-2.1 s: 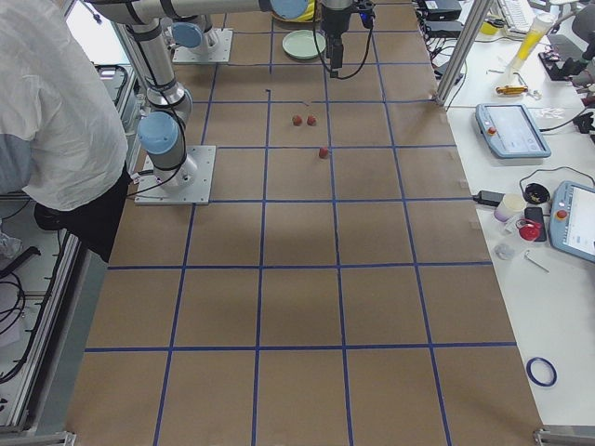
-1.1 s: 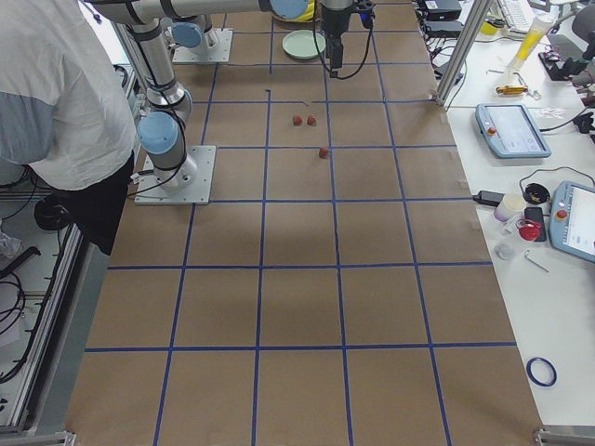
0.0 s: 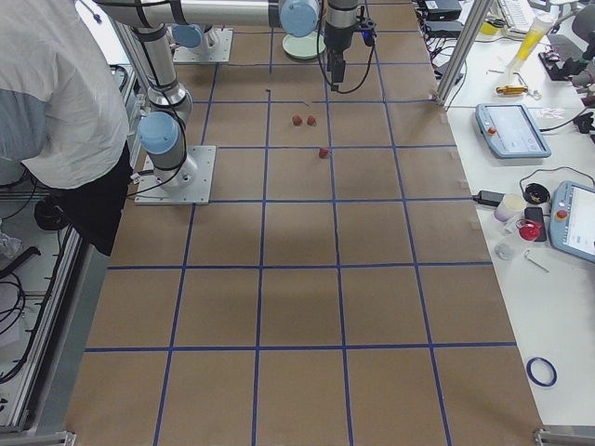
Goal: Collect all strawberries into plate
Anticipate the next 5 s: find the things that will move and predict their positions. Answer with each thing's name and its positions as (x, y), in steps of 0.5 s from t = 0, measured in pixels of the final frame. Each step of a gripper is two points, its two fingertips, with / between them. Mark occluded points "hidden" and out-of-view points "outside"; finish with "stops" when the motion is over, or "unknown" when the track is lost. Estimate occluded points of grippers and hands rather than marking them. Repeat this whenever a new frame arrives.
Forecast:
red strawberry: (324, 152) (324, 152) (324, 152) (324, 152) (327, 150) (332, 122) (322, 89) (308, 79) (312, 84) hidden hidden
robot's right gripper: (330, 71)/(334, 89) (328, 111)/(331, 129) (320, 137)/(322, 154) (320, 142)/(324, 159) (327, 147)/(328, 154) (338, 128)/(339, 133) (324, 74)/(323, 80) (306, 76)/(305, 81) (312, 70)/(310, 83) (318, 98)/(316, 115) (315, 110)/(314, 126)

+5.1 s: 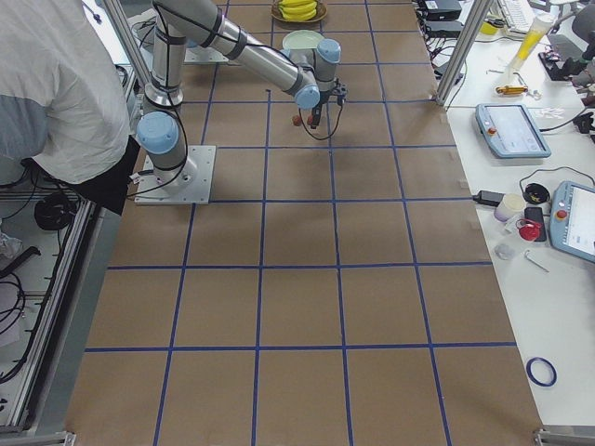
red strawberry: (311, 120) (317, 113) (320, 104) (300, 81) (306, 89) hidden hidden hidden (312, 92) stops
red strawberry: (297, 120) (297, 120) (297, 120) (297, 120) (297, 120) (297, 120) (297, 120) (297, 116) (300, 86) hidden hidden
robot's right gripper: (314, 111)/(313, 127) (312, 118)/(311, 126) (323, 100)/(322, 106) (302, 79)/(300, 84) (297, 79)/(295, 92) (305, 98)/(304, 114) (299, 114)/(298, 127) (298, 118)/(297, 124) (303, 84)/(302, 90) (295, 79)/(293, 84) (307, 81)/(304, 95)

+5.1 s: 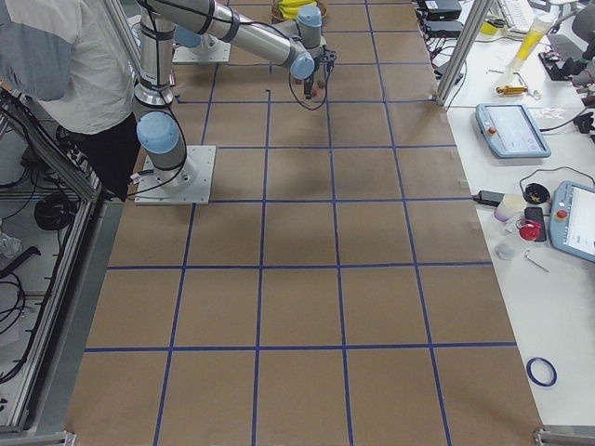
red strawberry: hidden hidden (297, 80) (297, 80) (297, 80) (297, 80) (297, 80) (298, 78) (302, 58) (304, 47) (305, 47)
robot's left gripper: outside outside outside outside/(317, 0) (310, 24)/(311, 37) (303, 58)/(303, 71) (299, 70)/(298, 82) (298, 76)/(298, 82) (303, 63)/(303, 67) (303, 41)/(302, 45) (302, 42)/(302, 51)
robot's right gripper: (312, 83)/(309, 99) (324, 91)/(324, 109) (334, 67)/(336, 86) (332, 55)/(334, 74) stops

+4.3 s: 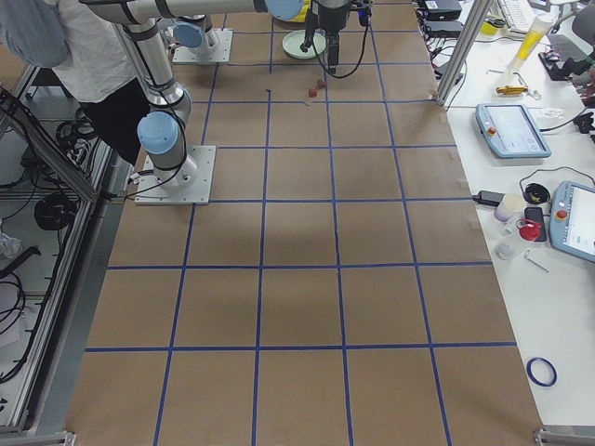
red strawberry: (321, 84) (321, 84) (321, 84) (321, 84) (322, 84) (324, 85) (324, 84) (314, 65) (304, 46) (299, 36) (299, 37)
robot's left gripper: (304, 48)/(304, 52) (299, 41)/(299, 46) (310, 51)/(311, 63) (319, 71)/(322, 80) (322, 75)/(325, 84) (324, 80)/(327, 89) (325, 82)/(326, 87) (321, 58)/(321, 63) (304, 38)/(303, 43) (300, 33)/(299, 37) (306, 40)/(306, 52)

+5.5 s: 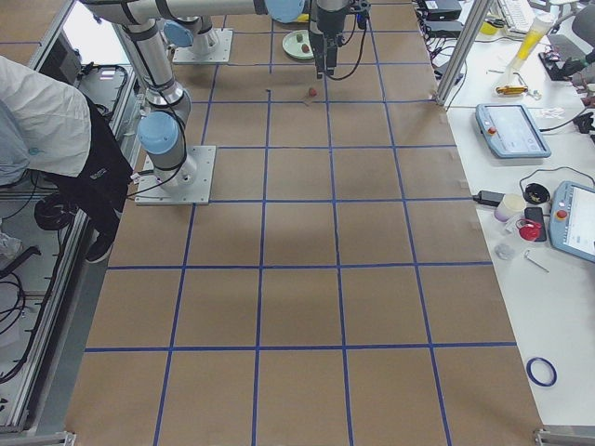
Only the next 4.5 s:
red strawberry: (312, 92) (313, 92) (314, 91) (306, 73) (295, 50) (291, 41) stops
robot's left gripper: (317, 67)/(319, 79) (316, 81)/(317, 92) (311, 90)/(312, 96) (320, 68)/(320, 73) (311, 40)/(310, 44) (304, 32)/(304, 37) (316, 14)/(318, 26) outside outside outside

